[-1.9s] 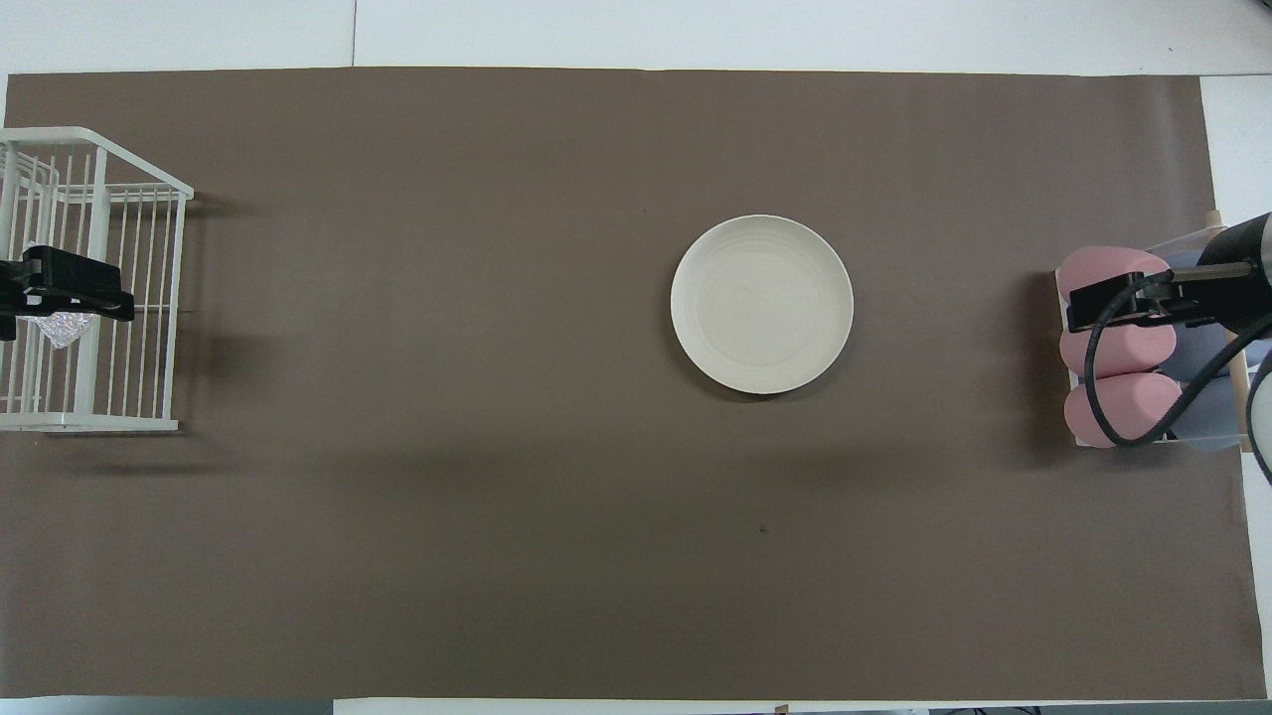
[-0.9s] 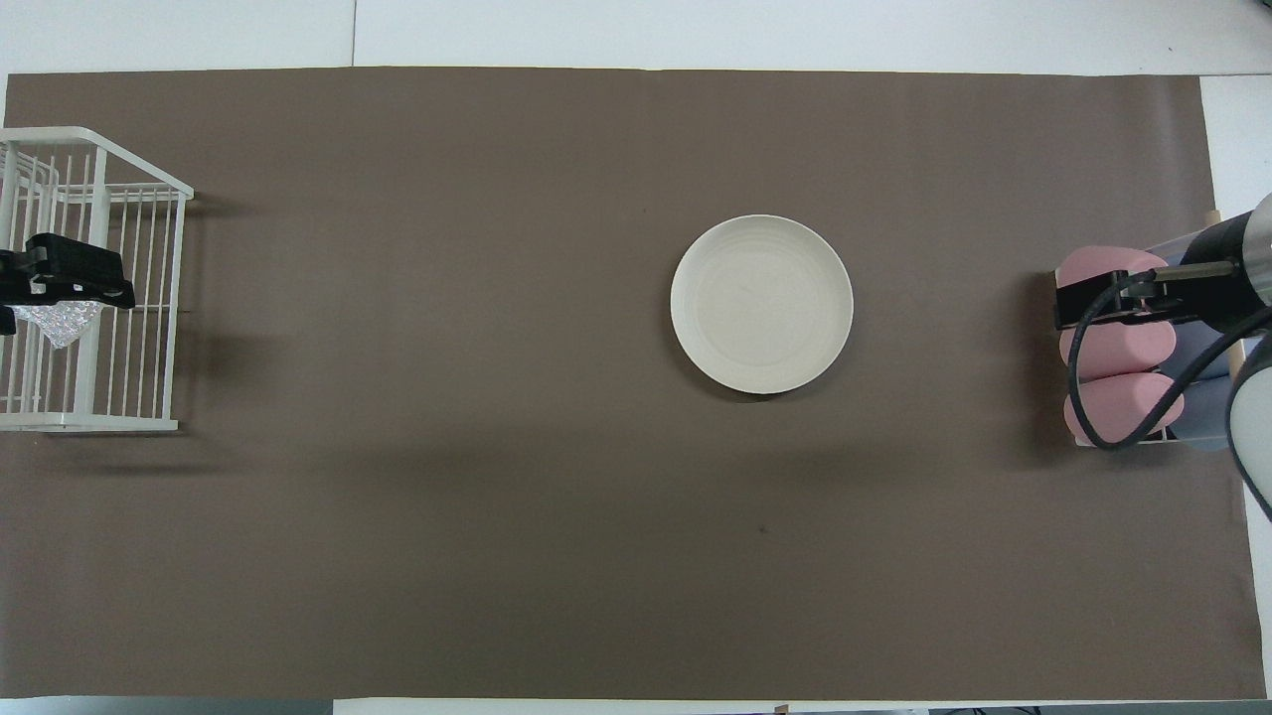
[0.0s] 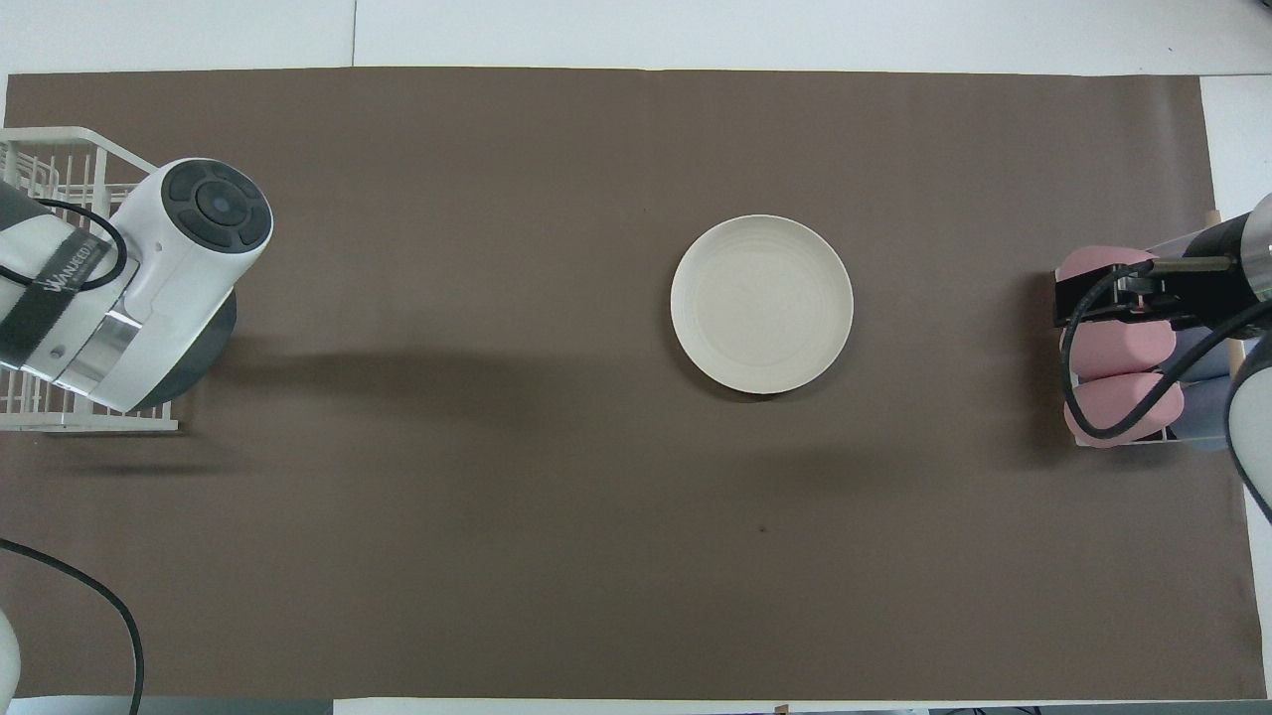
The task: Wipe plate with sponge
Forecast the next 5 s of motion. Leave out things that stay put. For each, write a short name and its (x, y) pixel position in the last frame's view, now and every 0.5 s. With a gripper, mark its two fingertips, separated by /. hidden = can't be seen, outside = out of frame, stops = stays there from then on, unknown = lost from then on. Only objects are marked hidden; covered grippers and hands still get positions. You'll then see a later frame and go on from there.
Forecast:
silver mesh sponge: hidden hidden hidden hidden hidden (220, 295) (306, 292) (401, 337) (504, 406) (582, 434) (615, 431)
robot's left gripper: (151, 313)/(46, 298) (124, 313)/(24, 294) (73, 305)/(52, 302) (58, 295)/(52, 294) (57, 269)/(50, 269) (216, 286)/(211, 287) (297, 271)/(294, 274) (403, 346)/(402, 349) (464, 400)/(463, 402) (563, 440)/(563, 441) (586, 432)/(586, 434)
robot's right gripper: (1172, 316)/(1061, 313) (1183, 338)/(1073, 310) (1181, 344)/(1074, 306) (1160, 374)/(1070, 303) (1084, 397)/(1023, 303) (1066, 411)/(1014, 313) (1047, 404)/(1008, 302) (946, 430)/(903, 329) (863, 436)/(827, 333) (811, 418)/(782, 316) (695, 469)/(669, 367)

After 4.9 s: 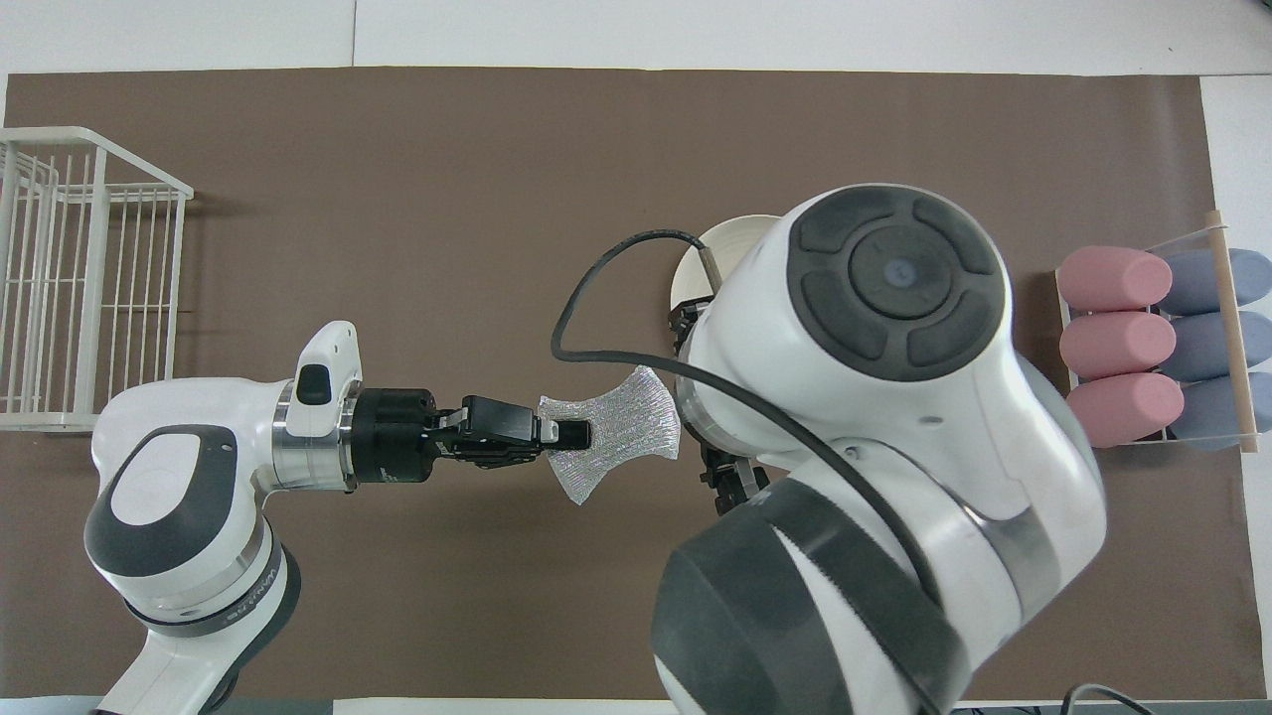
silver mesh sponge: (614, 431) (617, 430) (619, 430) (621, 430) (623, 431) (645, 400) (681, 355) (707, 343) (736, 333) (743, 330) (756, 322)
robot's left gripper: (585, 432)/(585, 433) (591, 430)/(590, 432) (590, 427)/(590, 429) (591, 428)/(590, 429) (592, 430)/(592, 431) (586, 420)/(585, 440) (575, 418)/(572, 447) (518, 397)/(503, 427) (428, 407)/(394, 426) (377, 403)/(321, 409) (329, 393)/(262, 392)
robot's right gripper: (713, 468)/(685, 365) (661, 458)/(638, 355) (655, 477)/(633, 379) (646, 452)/(635, 400) (641, 429)/(639, 420) (675, 388)/(672, 379) (707, 340)/(704, 333) (721, 331)/(719, 325) (775, 307)/(772, 301) (714, 334)/(712, 327) (778, 304)/(774, 298)

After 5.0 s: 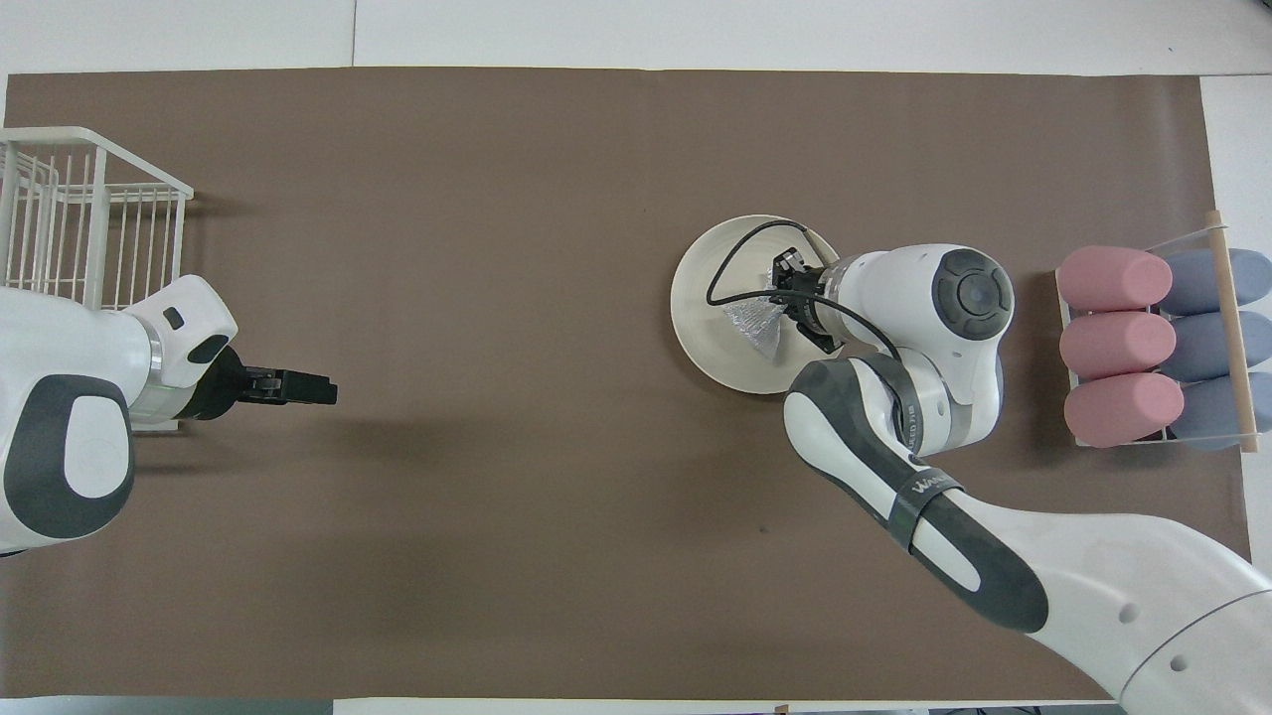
silver mesh sponge: (761, 320) (766, 318) (701, 330) (626, 361) (608, 377) (612, 378) (612, 377) (613, 377) (614, 377) (612, 369) (530, 356)
robot's left gripper: (328, 393)/(261, 391) (318, 389)/(250, 389) (319, 386)/(251, 388) (365, 369)/(304, 385) (430, 331)/(398, 371) (446, 329)/(435, 376) (548, 349)/(529, 386) (603, 369)/(585, 391) (598, 377)/(597, 379) (588, 370)/(587, 373) (503, 354)/(502, 357)
robot's right gripper: (781, 303)/(778, 297) (750, 317)/(747, 311) (719, 328)/(716, 321) (655, 338)/(652, 331) (641, 381)/(638, 372) (645, 369)/(642, 360) (645, 369)/(642, 360) (645, 370)/(642, 360) (646, 371)/(644, 362) (792, 356)/(750, 284) (1100, 286)/(1003, 242)

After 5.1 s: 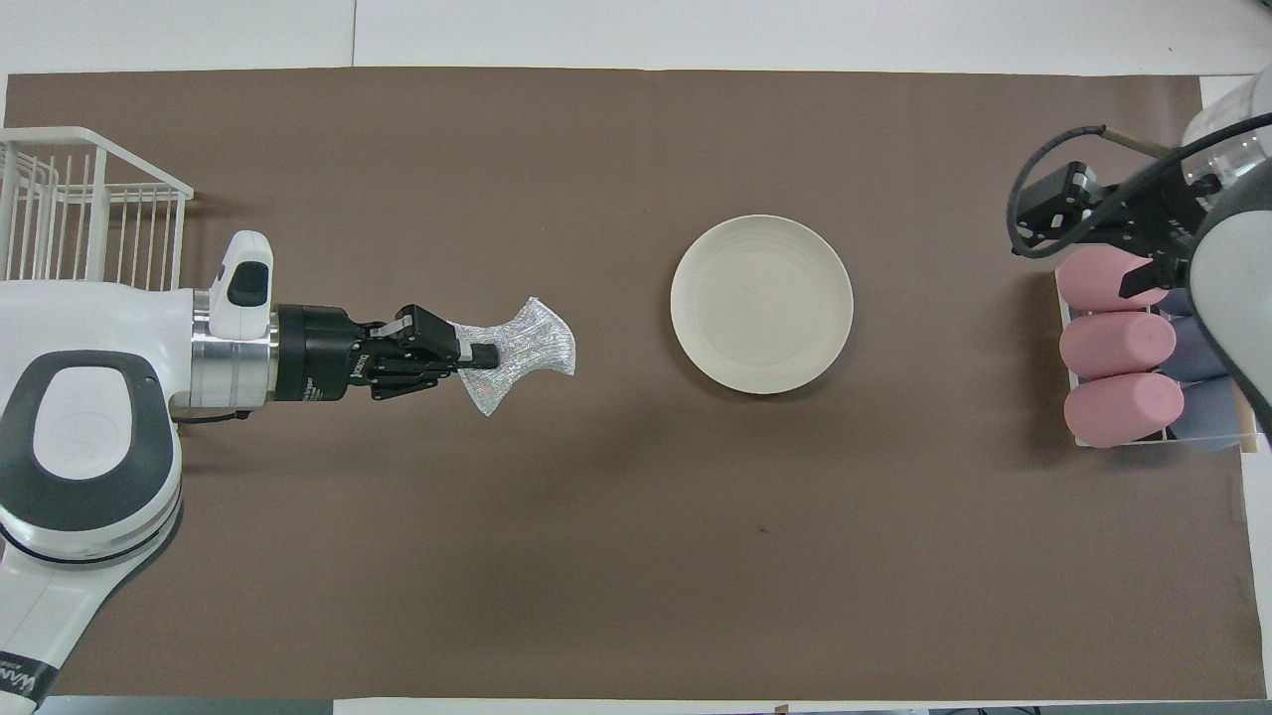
silver mesh sponge: (515, 353) (411, 355) (282, 353) hidden hidden hidden hidden (60, 308) (60, 308) hidden (56, 302)
robot's left gripper: (486, 354)/(484, 357) (400, 354)/(396, 356) (280, 340)/(275, 341) (134, 333)/(127, 333) outside (34, 295)/(28, 293) (49, 297)/(43, 296) (79, 302)/(30, 294) (117, 304)/(18, 288) (77, 292)/outside (85, 301)/outside
robot's right gripper: (1138, 281)/(1036, 248) (1190, 263)/(1078, 273) (1159, 265)/(1054, 267) (1166, 298)/(1059, 294) (1263, 298)/(1156, 297) (1233, 294)/(1127, 298) stops

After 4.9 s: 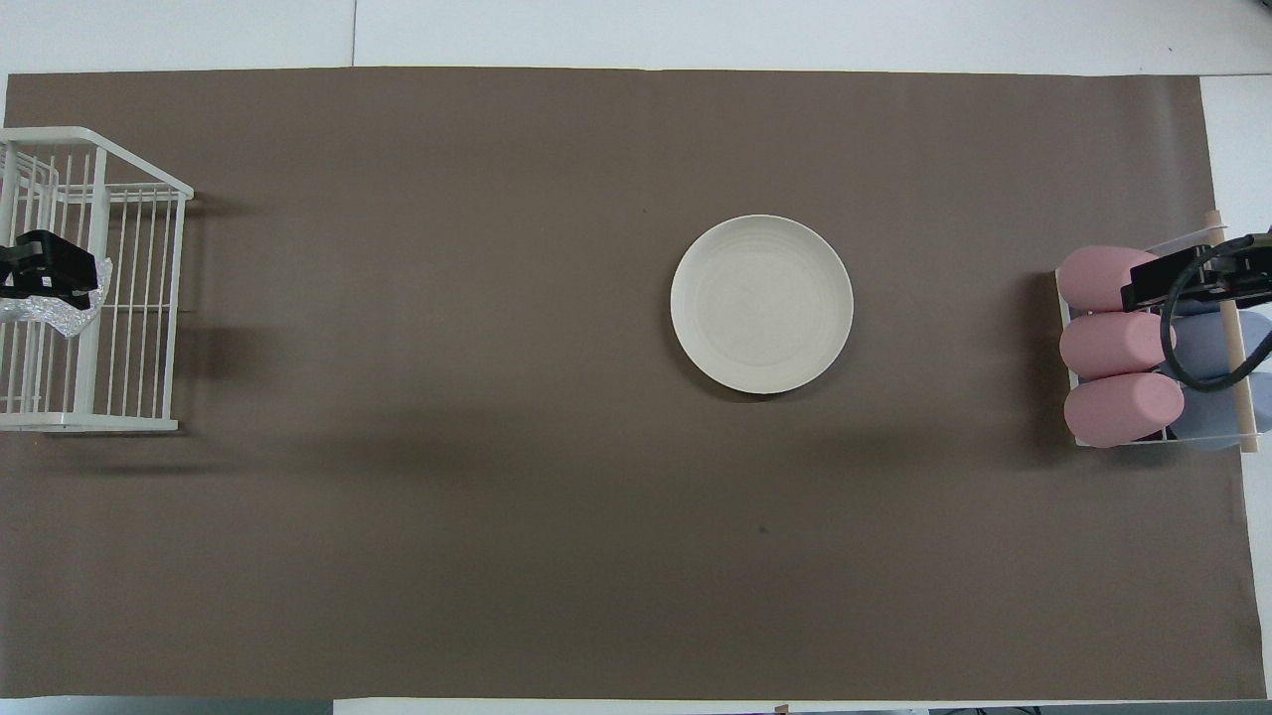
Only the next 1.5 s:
robot's left gripper: (71, 298)/outside (146, 300)/(40, 325) (155, 299)/(46, 315) (156, 306)/(47, 315)

